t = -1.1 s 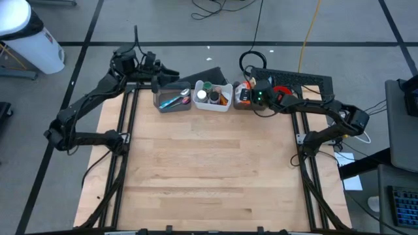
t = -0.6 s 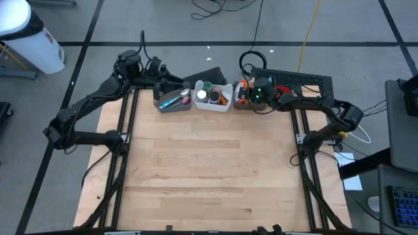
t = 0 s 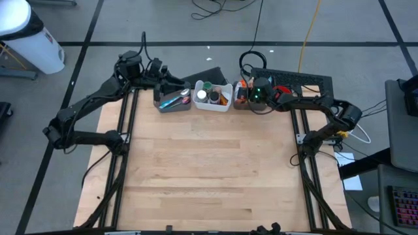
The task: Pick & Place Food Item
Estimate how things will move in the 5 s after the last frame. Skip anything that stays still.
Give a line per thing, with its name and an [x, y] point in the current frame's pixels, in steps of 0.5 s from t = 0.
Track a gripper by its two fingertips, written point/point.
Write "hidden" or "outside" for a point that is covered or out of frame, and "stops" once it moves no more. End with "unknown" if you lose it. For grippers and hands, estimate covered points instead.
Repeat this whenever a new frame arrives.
robot's left gripper: [185, 83]/[184, 87] [184, 82]/[184, 87] [177, 72]/[176, 76] [140, 52]/[139, 56] [131, 69]/[133, 71] [151, 90]/[151, 92] [149, 107]/[150, 110] [146, 104]/[147, 107] [151, 111]/[152, 114] [159, 113]/[159, 116] [162, 115]/[163, 118]
robot's right gripper: [241, 92]/[241, 92] [238, 90]/[243, 90] [242, 80]/[246, 79] [266, 66]/[269, 63] [284, 77]/[284, 77] [267, 88]/[267, 88] [263, 106]/[263, 106] [267, 114]/[267, 114] [267, 121]/[267, 121] [262, 131]/[262, 131] [262, 129]/[262, 129]

